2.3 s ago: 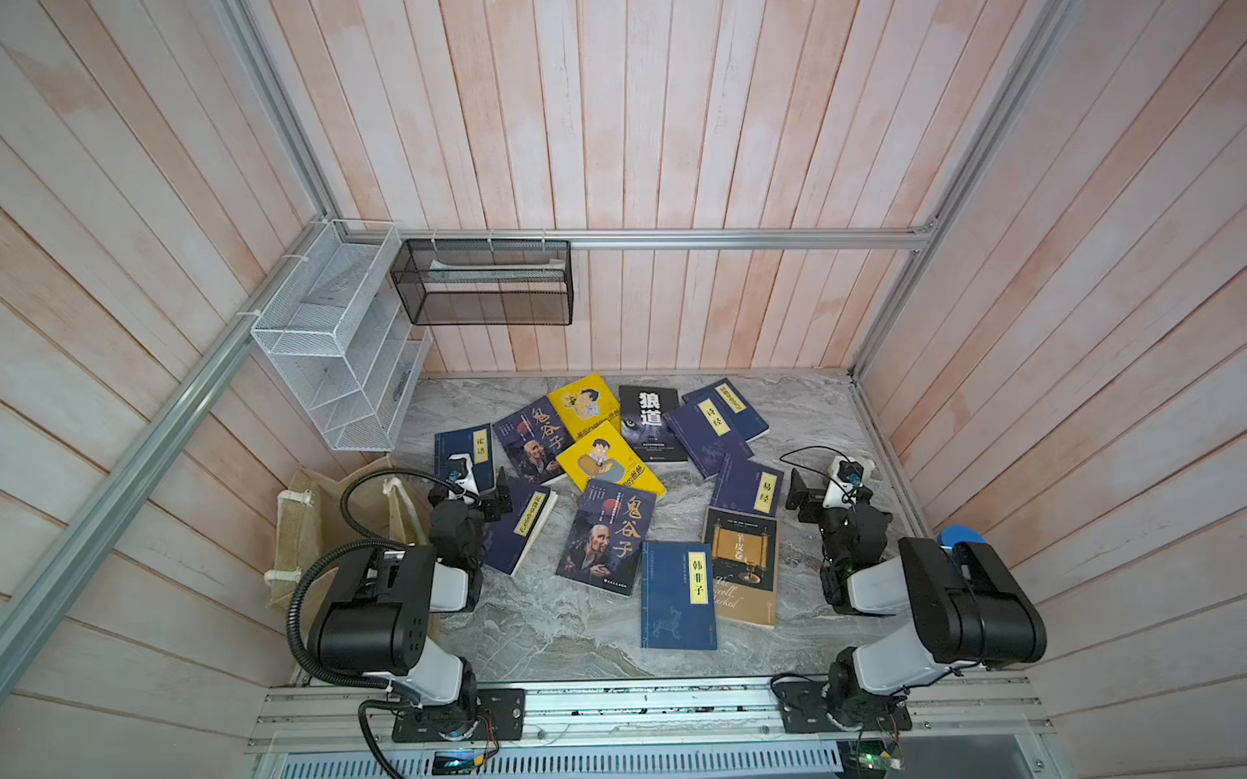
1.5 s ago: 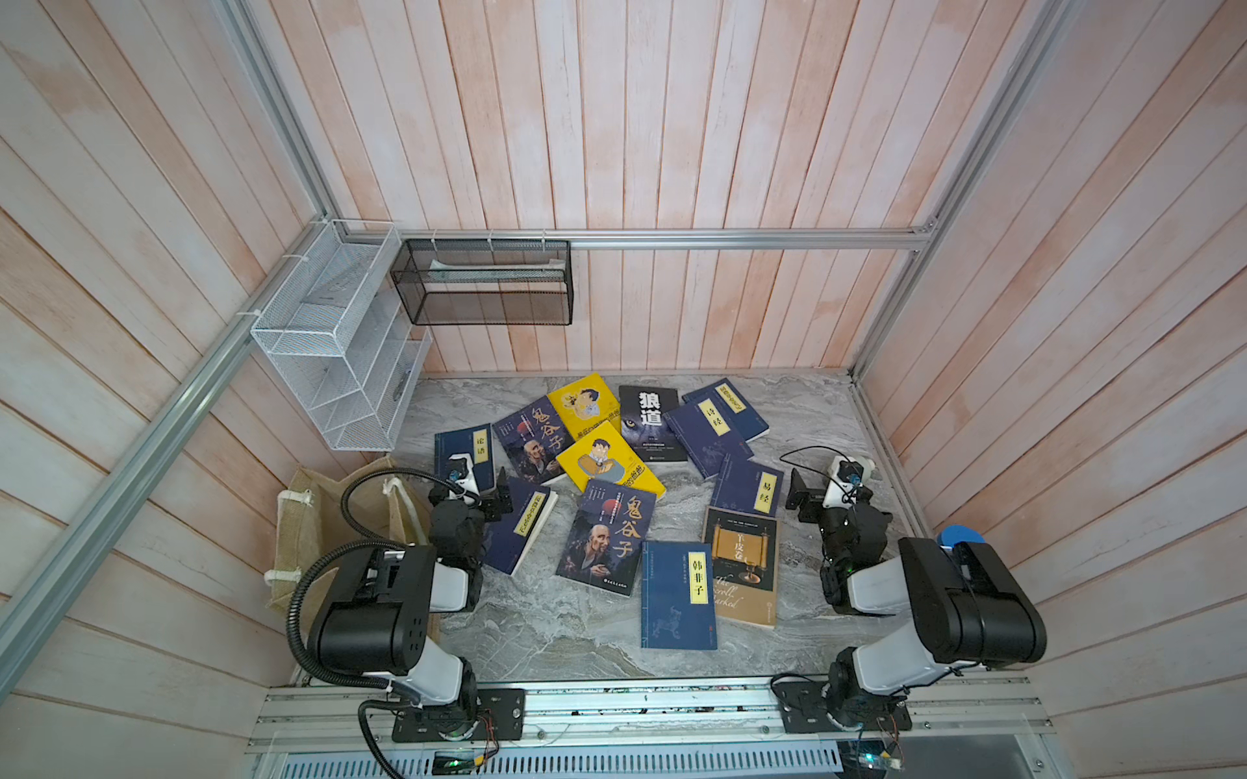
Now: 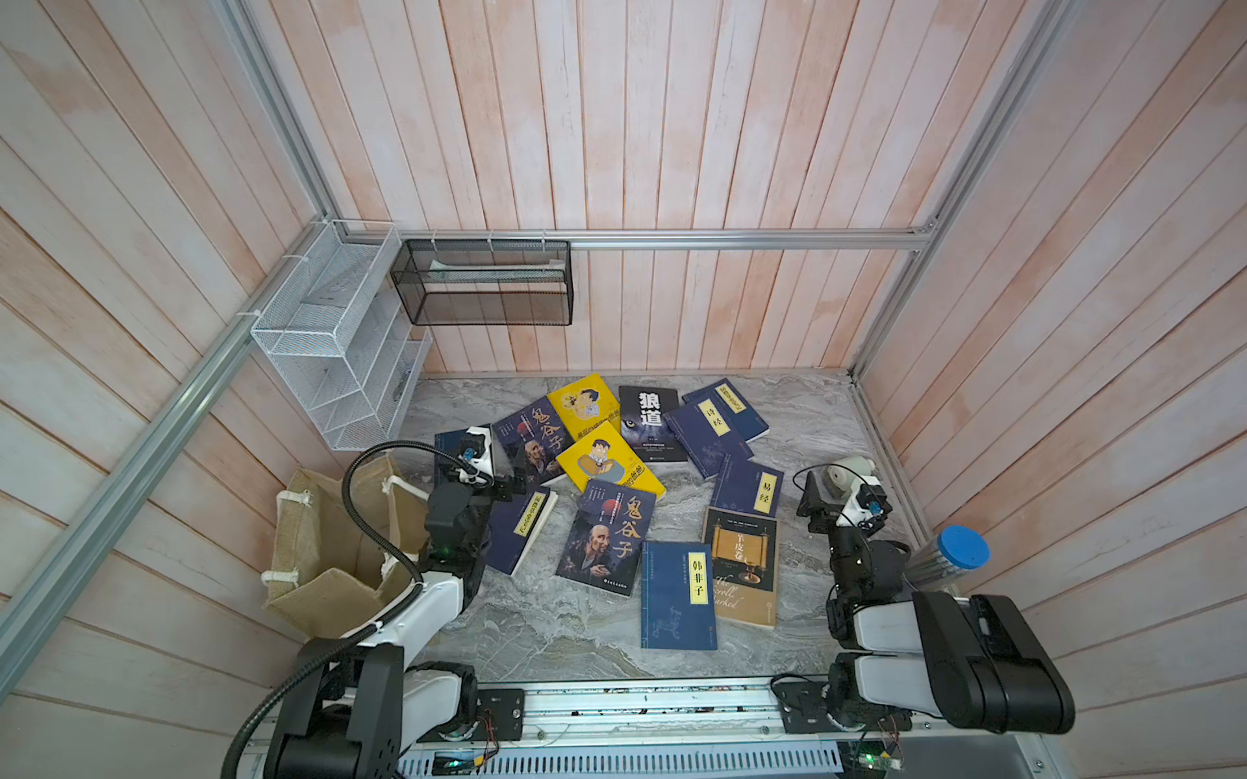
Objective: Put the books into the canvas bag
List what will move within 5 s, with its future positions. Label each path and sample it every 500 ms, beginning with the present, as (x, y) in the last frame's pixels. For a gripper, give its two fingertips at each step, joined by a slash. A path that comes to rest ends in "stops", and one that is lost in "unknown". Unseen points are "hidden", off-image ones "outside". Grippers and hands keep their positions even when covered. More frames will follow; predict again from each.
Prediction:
navy book with yellow label: (509, 526) (509, 526) (509, 526) (509, 526) (510, 527) (519, 531) (542, 536) (554, 537) (557, 531) (533, 483) (432, 431)
robot's left gripper: (472, 438)/(522, 444) (467, 420)/(518, 421) (488, 461)/(530, 454) (481, 496)/(520, 482) (486, 509)/(523, 493) (495, 510)/(529, 494) (524, 515)/(542, 504) (536, 513)/(546, 507) (541, 514)/(542, 513) (520, 471)/(523, 471) (410, 411)/(415, 410)
robot's right gripper: (812, 474)/(860, 478) (744, 432)/(789, 428) (614, 423)/(647, 422) (550, 467)/(577, 471) (526, 488)/(553, 492) (533, 503)/(561, 509) (545, 504)/(562, 511) (549, 504)/(566, 510) (560, 499)/(578, 504) (582, 457)/(604, 459) (575, 439)/(598, 439)

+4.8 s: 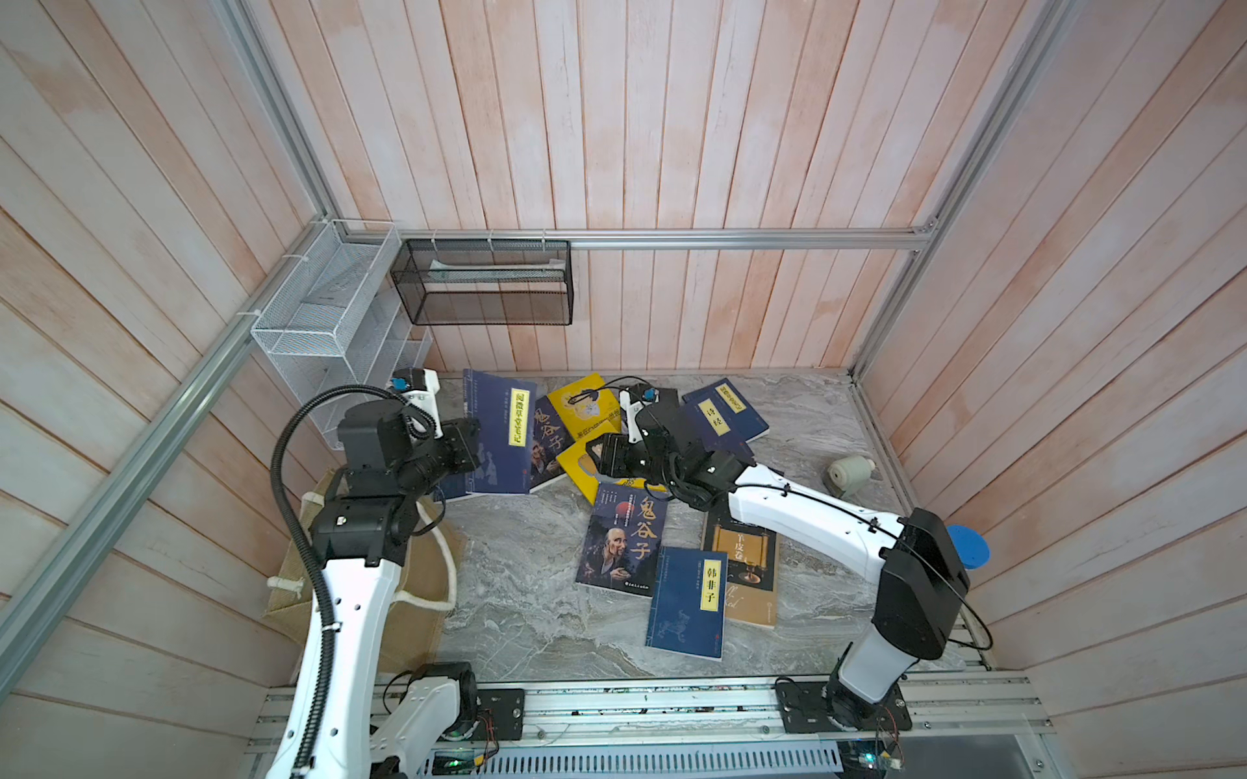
tan canvas bag: (362, 576) (366, 576) (369, 577) (380, 578) (398, 571) (461, 545) (498, 530) stops
navy book with yellow label: (501, 432) (329, 428) (373, 508) (418, 513) (444, 508) (472, 496) (490, 493) (491, 505) (497, 514) stops
robot's left gripper: (475, 425)/(479, 424) (321, 451)/(327, 448) (386, 515)/(391, 513) (419, 512)/(423, 510) (442, 500)/(447, 499) (462, 472)/(466, 471) (458, 479)/(462, 478) (471, 492)/(475, 492) (512, 508)/(516, 507) (523, 524)/(526, 523) (507, 522)/(521, 518)
robot's right gripper: (588, 446)/(610, 447) (513, 463)/(537, 459) (430, 517)/(457, 507) (444, 517)/(472, 510) (458, 509)/(459, 509) (521, 465)/(522, 465) (532, 468)/(533, 467) (525, 470)/(526, 470) (521, 472)/(522, 472) (531, 470)/(531, 470) (531, 470)/(532, 470)

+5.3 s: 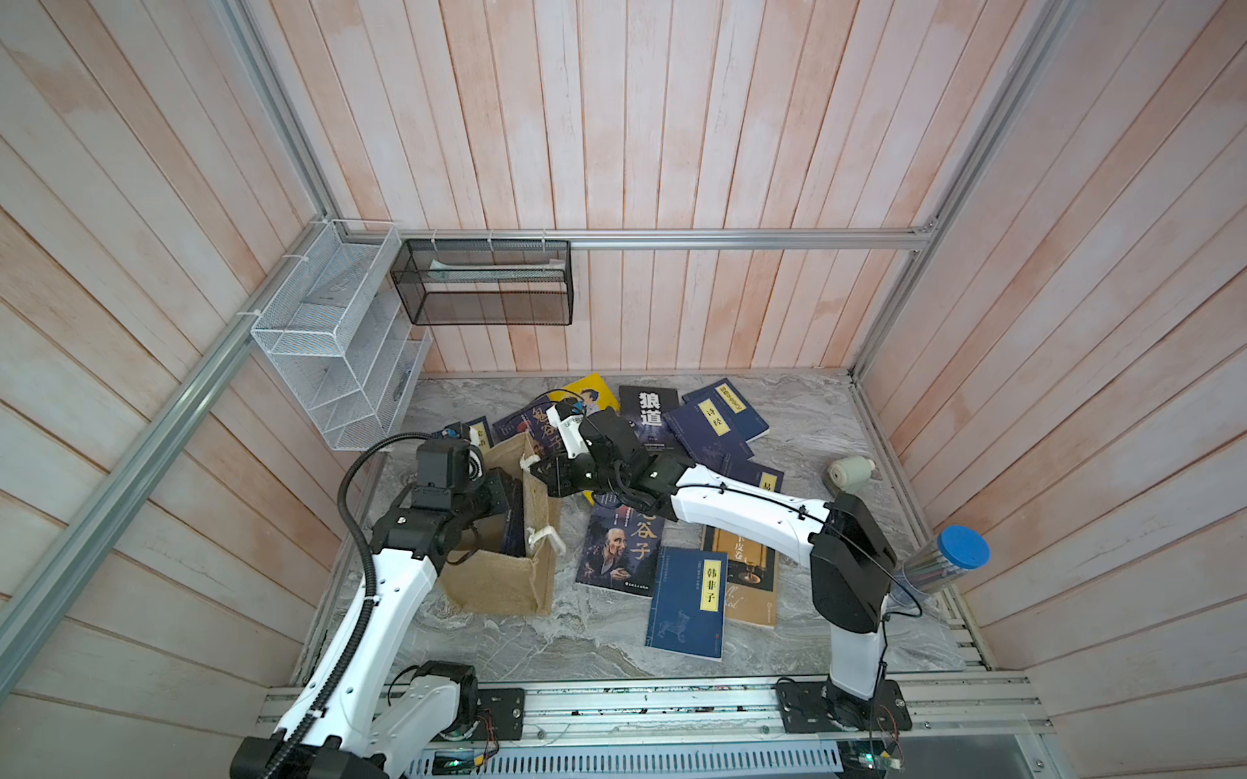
tan canvas bag: (495, 526) (489, 524) (487, 524) (487, 526) (487, 526) (482, 524) (480, 524) (479, 524) (472, 526) stops
robot's left gripper: (491, 487)/(512, 481) (538, 519)/(542, 517) (498, 533)/(511, 527) (485, 486)/(503, 480) (514, 462)/(532, 457) (621, 510)/(641, 509) (611, 521)/(634, 518) (588, 520)/(613, 513) (590, 527)/(615, 521) (604, 517)/(618, 514) (621, 526)/(627, 525)
robot's right gripper: (532, 469)/(532, 469) (533, 468)/(534, 468) (535, 467)/(536, 467) (533, 464)/(546, 460) (588, 447)/(605, 446) (668, 509)/(686, 515) (656, 526)/(672, 532) (653, 538)/(665, 542) (655, 540)/(661, 542) stops

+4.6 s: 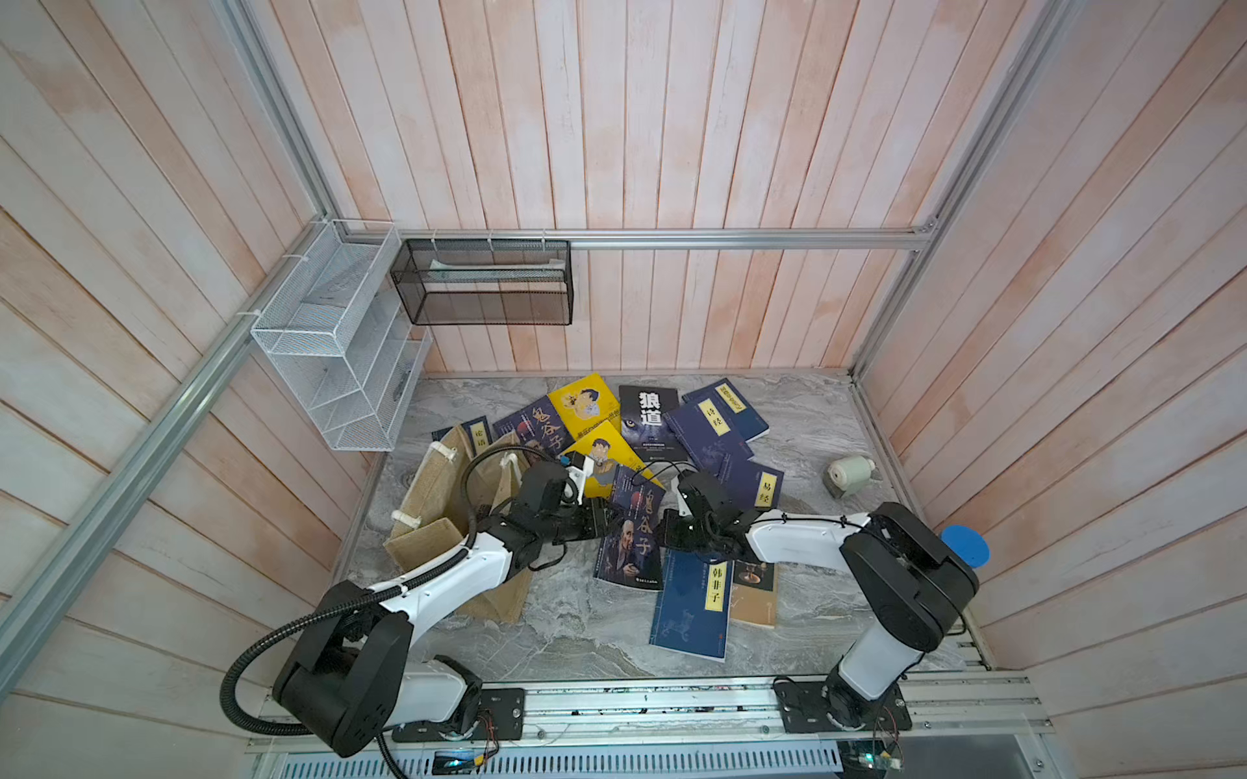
tan canvas bag: (462, 528) (466, 528) (471, 530) (476, 531) (480, 533) (488, 533) (499, 532) stops
dark book with bald man portrait: (633, 528) (622, 505) (598, 458) (532, 458) (466, 459) (463, 478) (491, 505) (513, 518) stops
robot's left gripper: (611, 517)/(624, 514) (619, 524)/(623, 523) (579, 458)/(585, 459) (432, 457)/(440, 457) (407, 482)/(416, 481) (465, 494)/(474, 494) (475, 514)/(482, 514) (501, 519)/(508, 519) (519, 513)/(526, 513) (534, 526)/(540, 526) (533, 532)/(539, 530)
robot's right gripper: (654, 533)/(657, 534) (652, 527)/(660, 529) (661, 470)/(675, 472) (563, 463)/(583, 463) (515, 482)/(536, 480) (503, 499)/(519, 497) (535, 499)/(535, 499) (551, 500)/(551, 500) stops

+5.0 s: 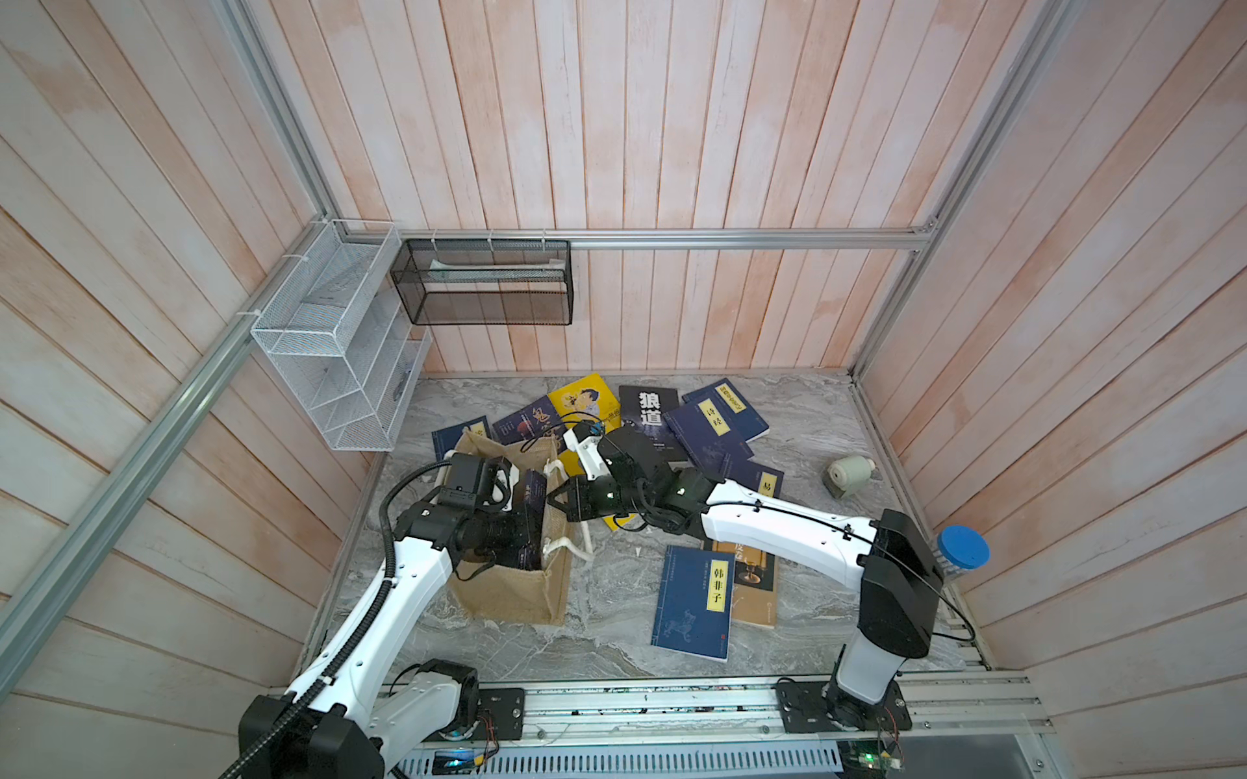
robot's left gripper: (533, 532)/(539, 530) (503, 497)/(526, 492) (534, 502)/(539, 501) (527, 522)/(541, 518) (497, 519)/(518, 511) (494, 486)/(516, 479) (566, 497)/(586, 496) (658, 566)/(681, 571) (661, 601)/(682, 602) (648, 613)/(670, 609) (649, 620)/(671, 613)
robot's right gripper: (549, 499)/(549, 498) (550, 499)/(550, 499) (550, 499)/(550, 499) (551, 497)/(552, 497) (556, 494)/(556, 494) (558, 484)/(571, 484) (649, 507)/(664, 511) (716, 565)/(733, 574) (706, 581)/(725, 589) stops

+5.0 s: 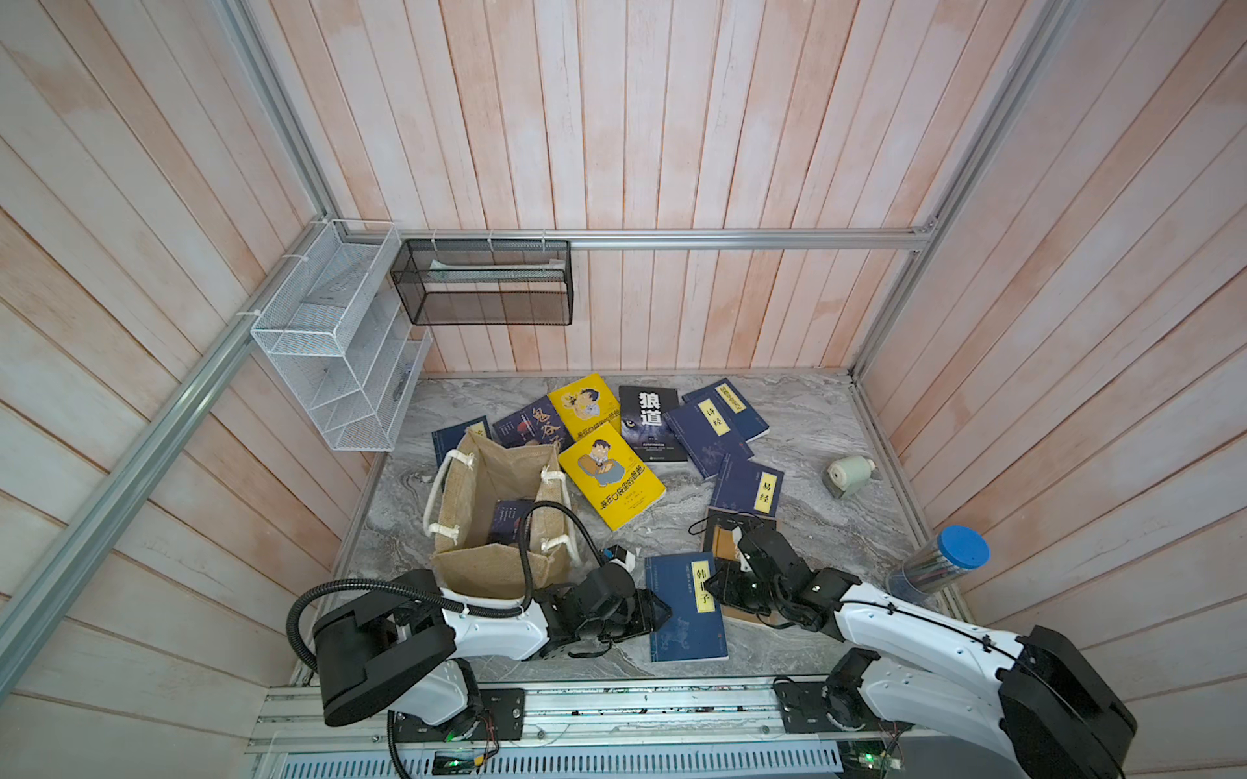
blue book with yellow label: (686, 606) (683, 606) (681, 589) (681, 562) (679, 533) (674, 500) (668, 467) (662, 465) (653, 462) (583, 449) (514, 438)
robot's left gripper: (649, 619)/(671, 612) (670, 604)/(681, 600) (664, 590)/(676, 585) (644, 590)/(662, 585) (639, 532)/(661, 530) (618, 475)/(639, 472) (628, 468)/(643, 467) (624, 477)/(637, 473) (629, 468)/(630, 468) (576, 447)/(578, 447) (464, 465)/(467, 465)
robot's right gripper: (707, 586)/(717, 589) (705, 582)/(711, 584) (706, 577)/(709, 578) (702, 549)/(705, 549) (708, 510)/(710, 511) (712, 451)/(714, 452) (700, 443)/(701, 443) (695, 440)/(697, 441) (688, 436)/(689, 437) (657, 439)/(669, 443) (578, 475)/(593, 476)

